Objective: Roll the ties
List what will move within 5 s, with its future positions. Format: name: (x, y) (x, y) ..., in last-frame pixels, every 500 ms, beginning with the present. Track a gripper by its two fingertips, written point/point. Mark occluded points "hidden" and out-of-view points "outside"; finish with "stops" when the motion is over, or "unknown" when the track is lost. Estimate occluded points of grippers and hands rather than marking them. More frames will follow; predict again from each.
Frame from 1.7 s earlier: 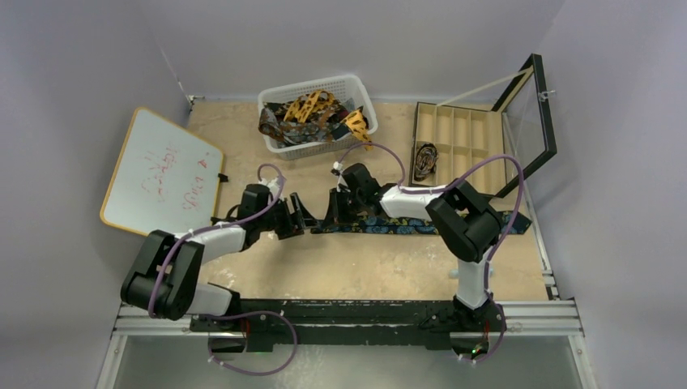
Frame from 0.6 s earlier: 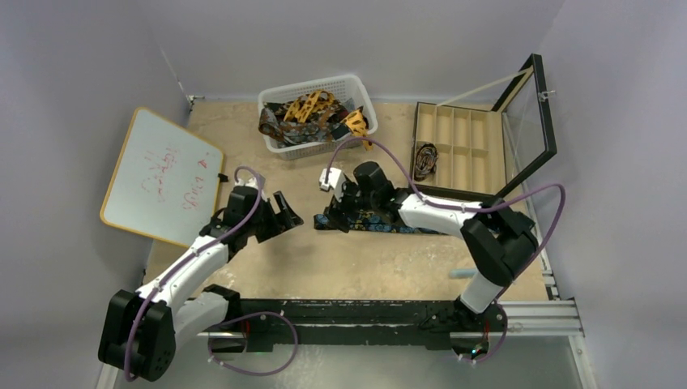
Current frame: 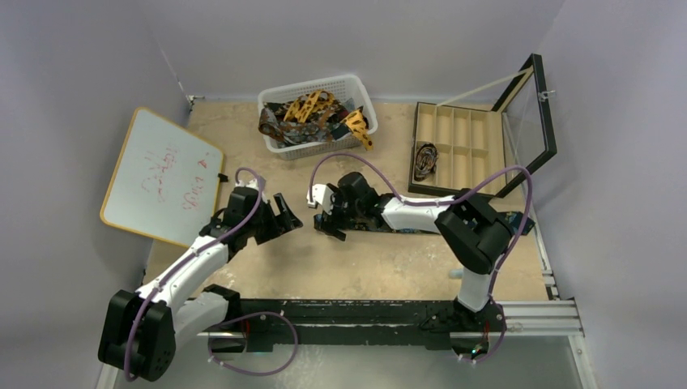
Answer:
robot's left gripper: (280, 233)/(301, 223) (279, 234)/(300, 224) (279, 233)/(300, 225) (281, 234)/(302, 225) (288, 232)/(309, 222) (294, 230)/(313, 221) (299, 228)/(316, 220) (303, 230)/(319, 222) stops
robot's right gripper: (326, 232)/(331, 207) (322, 229)/(325, 214) (323, 232)/(324, 223) (321, 221)/(332, 193) (352, 186)/(375, 184) (331, 209)/(351, 211) (333, 214)/(345, 216) (335, 222)/(343, 223) stops

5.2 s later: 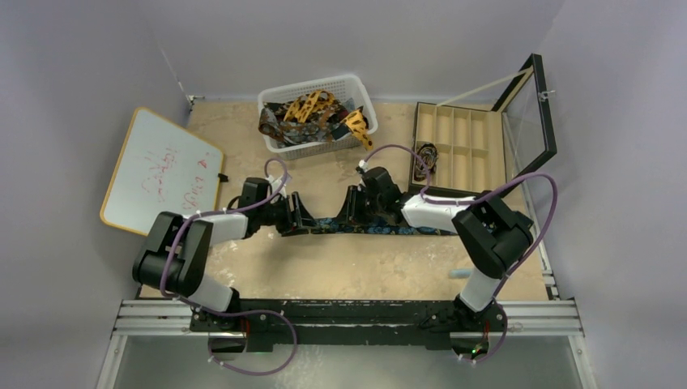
robot's left gripper: (309, 230)/(319, 225) (311, 228)/(318, 225) (310, 227)/(319, 223) (312, 224)/(322, 219) (313, 228)/(321, 223) (318, 228)/(324, 225) (318, 226)/(319, 225) (313, 219)/(314, 218) (314, 217)/(316, 216) (322, 214)/(323, 213) (325, 215)/(327, 215)
robot's right gripper: (336, 220)/(342, 221) (336, 224)/(338, 224) (340, 222)/(340, 222) (342, 222)/(342, 222) (344, 226)/(344, 226) (344, 227)/(344, 227) (341, 220)/(345, 221) (336, 216)/(336, 216) (332, 219)/(332, 219) (326, 221)/(326, 221) (338, 212)/(339, 213)

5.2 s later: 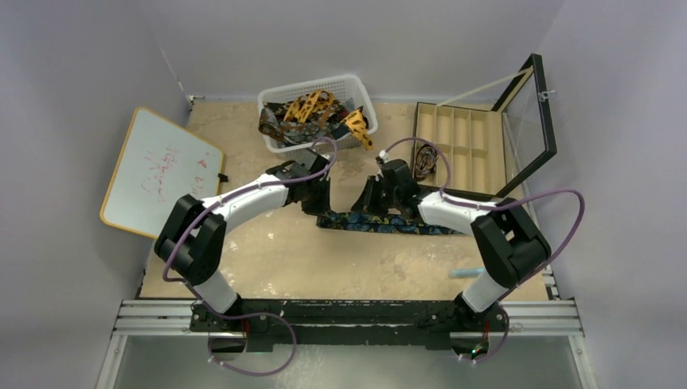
robot's left gripper: (329, 216)/(331, 216) (338, 221)/(348, 222) (340, 213)/(360, 213) (307, 206)/(328, 201) (305, 214)/(325, 208) (311, 218)/(329, 212) (315, 218)/(332, 213) (317, 217)/(333, 212) stops
robot's right gripper: (352, 208)/(354, 209) (361, 203)/(365, 204) (360, 210)/(373, 214) (347, 211)/(360, 215) (345, 221)/(353, 224) (345, 218)/(350, 220) (347, 222)/(351, 223) (345, 219)/(352, 221) (343, 217)/(352, 220) (347, 216)/(351, 217) (348, 216)/(350, 217)

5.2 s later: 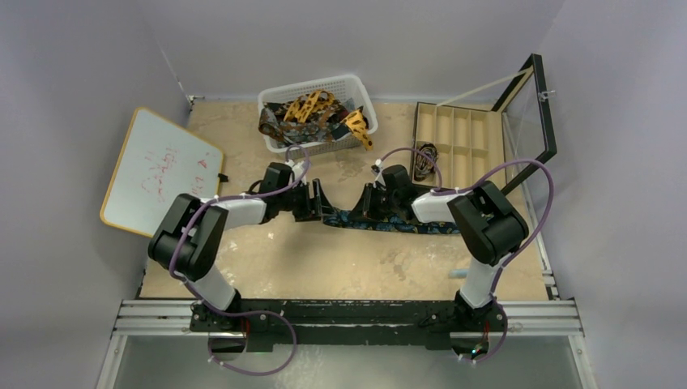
dark blue floral tie: (411, 225) (411, 225) (410, 225) (406, 225) (399, 225) stops
robot's left gripper: (322, 217)/(336, 213) (326, 217)/(336, 213) (330, 215)/(332, 214) (320, 217)/(322, 216) (310, 223)/(312, 223) (310, 223)/(312, 222) (309, 216)/(312, 216) (304, 218)/(306, 219) (315, 220)/(318, 220) (333, 222)/(354, 228) (319, 204)/(346, 206)
robot's right gripper: (349, 217)/(350, 217) (349, 217)/(350, 218) (348, 217)/(350, 218) (347, 211)/(352, 211) (332, 217)/(333, 217) (327, 224)/(328, 224) (324, 223)/(325, 223) (356, 200)/(359, 200) (362, 195)/(367, 197) (370, 197)/(378, 201) (362, 193)/(378, 193)

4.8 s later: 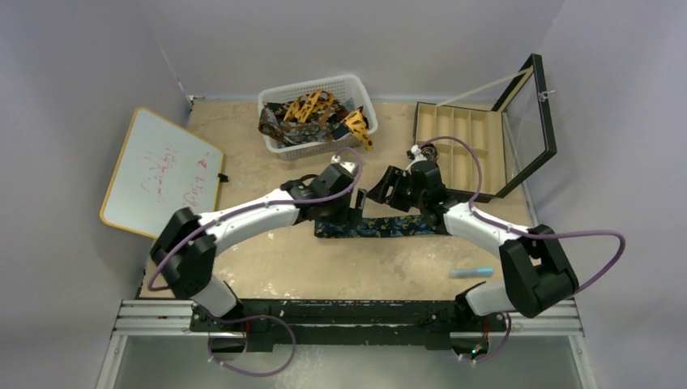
robot's left gripper: (335, 218)/(361, 224) (281, 201)/(308, 196) (273, 214)/(297, 205) (272, 213)/(296, 206) (273, 214)/(297, 206) (273, 215)/(297, 207) (275, 216)/(298, 208) (282, 219)/(303, 211) stops
robot's right gripper: (367, 194)/(383, 199) (333, 212)/(346, 188) (329, 235)/(331, 206) (329, 240)/(331, 214) (326, 239)/(326, 227) (325, 241)/(326, 226) (330, 226)/(342, 204) (362, 213)/(373, 212) (365, 216)/(370, 215) (365, 221)/(369, 220) (363, 227)/(368, 225)

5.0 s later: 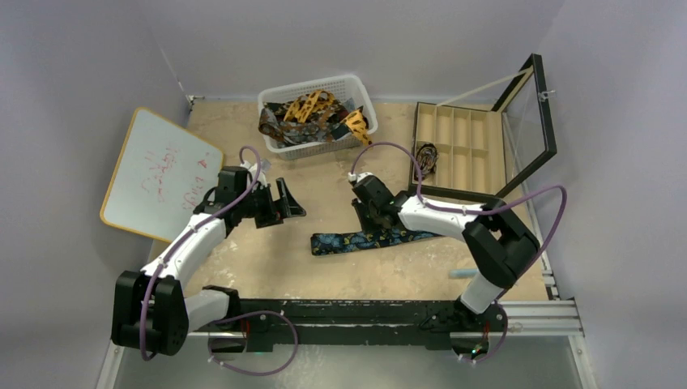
robot's left gripper: (284, 220)/(305, 212) (290, 235)/(308, 226) (294, 239)/(310, 230) (297, 240)/(311, 231) (299, 241)/(312, 233) (306, 247)/(320, 240) (308, 248)/(322, 239) (295, 236)/(312, 225) (280, 231)/(300, 220) (276, 234)/(297, 223) (277, 236)/(298, 225)
robot's right gripper: (363, 227)/(368, 225) (337, 226)/(352, 224) (333, 242)/(343, 243) (337, 239)/(343, 241) (339, 241)/(342, 241) (341, 243)/(344, 243) (337, 241)/(345, 242) (331, 219)/(344, 204) (325, 250)/(327, 222) (322, 254)/(320, 231) (319, 252)/(318, 244)

